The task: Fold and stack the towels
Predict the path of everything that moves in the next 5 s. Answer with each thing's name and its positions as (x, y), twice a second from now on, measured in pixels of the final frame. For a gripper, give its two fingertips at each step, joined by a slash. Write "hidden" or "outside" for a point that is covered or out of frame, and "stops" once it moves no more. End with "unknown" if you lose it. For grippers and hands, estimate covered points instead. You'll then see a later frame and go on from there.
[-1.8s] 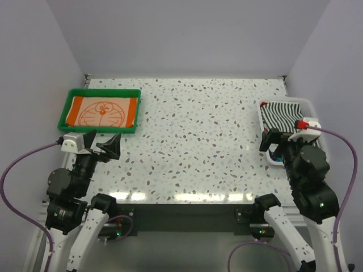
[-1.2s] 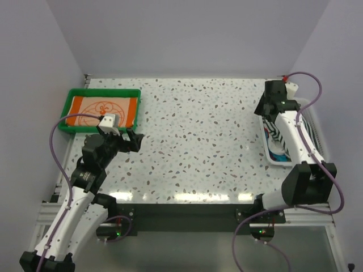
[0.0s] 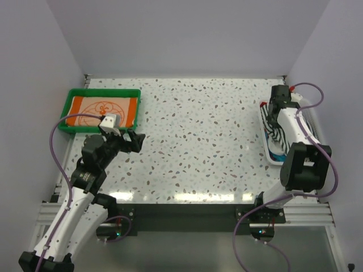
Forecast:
green and white striped towel: (288, 128) (256, 126) (216, 127) (189, 146) (189, 146) (189, 147) (184, 152) (181, 154) stops
robot's left gripper: (126, 130)/(144, 134) (126, 130)/(144, 134) (126, 130)/(145, 134) (129, 132)/(147, 135) (166, 125)/(182, 128) (171, 148)/(180, 148) (152, 162)/(159, 160) (157, 137)/(171, 133) (180, 141)/(186, 139) (180, 141)/(187, 140) (183, 140)/(188, 140)
robot's right gripper: (276, 125)/(276, 125) (266, 97)/(266, 97) (197, 109)/(197, 109) (205, 139)/(217, 136) (234, 144)/(247, 145) (233, 143)/(241, 144) (232, 139)/(232, 139) (226, 129)/(226, 129) (226, 131)/(226, 131) stops

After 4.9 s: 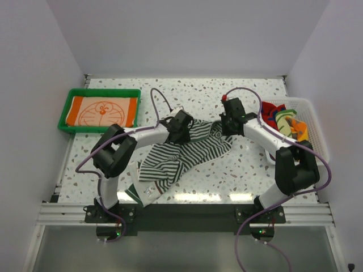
green and white striped towel: (181, 154) (181, 154) (181, 154) (181, 154) (186, 120) (192, 90) (197, 85) (198, 101) (197, 103) (194, 112) (193, 121)
robot's left gripper: (183, 141)/(188, 140) (184, 140)/(188, 139) (185, 140)/(188, 140) (183, 135)/(183, 135) (162, 75)/(162, 75) (152, 31)/(152, 31) (127, 39)/(127, 39) (120, 17)/(120, 17) (152, 15)/(152, 15) (158, 50)/(158, 50) (158, 93)/(158, 93)
robot's right gripper: (225, 132)/(225, 132) (225, 133)/(225, 133) (225, 133)/(225, 133) (228, 131)/(228, 131) (237, 93)/(237, 93) (252, 43)/(252, 43) (280, 51)/(280, 51) (285, 36)/(285, 36) (248, 18)/(248, 18) (232, 49)/(232, 49) (227, 97)/(227, 97)

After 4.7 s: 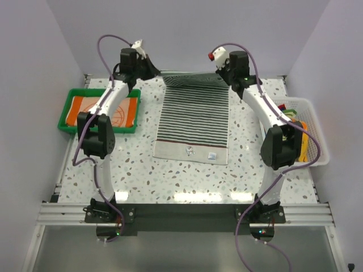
green and white striped towel: (193, 118) (193, 123) (192, 128) (192, 131) (193, 133) (192, 134) (192, 136) (192, 141) (192, 142) (194, 134) (194, 127)
robot's left gripper: (159, 72)/(159, 72) (156, 104)/(156, 104) (156, 119)/(156, 119) (153, 125)/(153, 125) (154, 145)/(154, 145) (152, 149)/(152, 149) (153, 141)/(153, 141) (151, 156)/(151, 156) (152, 158)/(152, 158) (155, 141)/(155, 141) (154, 133)/(154, 133)
robot's right gripper: (229, 73)/(229, 73) (225, 114)/(225, 114) (228, 126)/(228, 126) (226, 137)/(226, 137) (223, 153)/(223, 153) (221, 158)/(221, 158) (224, 155)/(224, 155) (221, 167)/(221, 167) (220, 171)/(220, 171) (220, 155)/(220, 155) (221, 145)/(221, 145)

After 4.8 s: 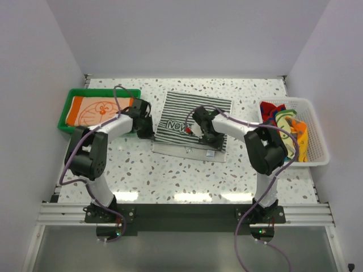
green and white striped towel: (194, 126) (194, 128) (193, 129) (193, 130) (193, 131) (193, 133) (193, 134) (192, 136) stops
robot's left gripper: (154, 138)/(154, 138) (152, 126)/(152, 126) (153, 144)/(153, 144) (153, 148)/(153, 148) (152, 135)/(152, 135) (152, 150)/(152, 150) (151, 147)/(151, 147) (148, 149)/(148, 149) (149, 156)/(149, 156) (142, 156)/(147, 155) (134, 146)/(151, 145)
robot's right gripper: (220, 149)/(220, 149) (223, 137)/(223, 137) (224, 153)/(224, 153) (222, 158)/(222, 158) (225, 149)/(225, 149) (222, 162)/(222, 162) (221, 160)/(221, 160) (220, 161)/(220, 161) (218, 170)/(218, 170) (215, 176)/(220, 169) (218, 167)/(227, 164)

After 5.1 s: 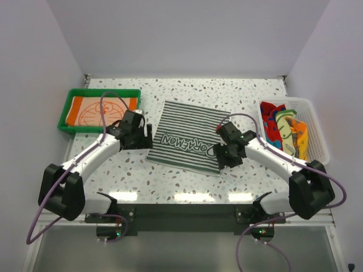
green and white striped towel: (191, 138) (191, 138) (191, 138) (191, 139) (191, 141) (190, 142) (188, 142) (187, 142) (185, 146) (184, 151) (183, 154)
robot's left gripper: (136, 147)/(152, 146) (142, 158)/(150, 158) (147, 158)/(148, 158) (147, 158)/(148, 158) (145, 159)/(146, 158) (143, 159)/(144, 159) (134, 145)/(151, 144) (153, 149)/(165, 149) (148, 170)/(161, 169) (152, 120)/(161, 119) (158, 123)/(163, 123)
robot's right gripper: (220, 169)/(229, 167) (218, 168)/(227, 170) (216, 171)/(223, 173) (219, 171)/(219, 171) (217, 174)/(217, 174) (216, 177)/(221, 179) (226, 142)/(232, 143) (217, 138)/(222, 139) (213, 144)/(220, 143) (216, 120)/(219, 120) (217, 127)/(219, 127)

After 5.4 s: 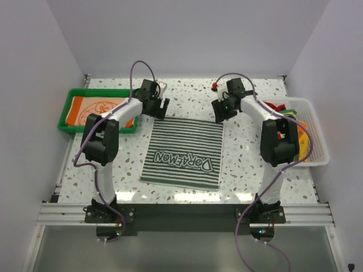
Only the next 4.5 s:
green and white striped towel: (183, 154) (183, 154) (183, 154) (183, 154) (183, 154) (183, 152) (184, 142) (185, 131) (185, 133) (185, 142)
robot's left gripper: (149, 113)/(164, 117) (158, 105)/(166, 116) (161, 107)/(166, 117) (162, 112)/(166, 120) (159, 114)/(162, 120) (158, 116)/(160, 121) (159, 118)/(159, 118) (159, 101)/(159, 101) (155, 106)/(155, 106) (152, 133)/(152, 133)
robot's right gripper: (217, 122)/(223, 119) (218, 123)/(222, 118) (217, 124)/(220, 121) (219, 125)/(219, 125) (219, 125)/(219, 125) (219, 125)/(219, 125) (219, 125)/(219, 125) (220, 103)/(220, 103) (220, 110)/(220, 110) (222, 129)/(222, 129)

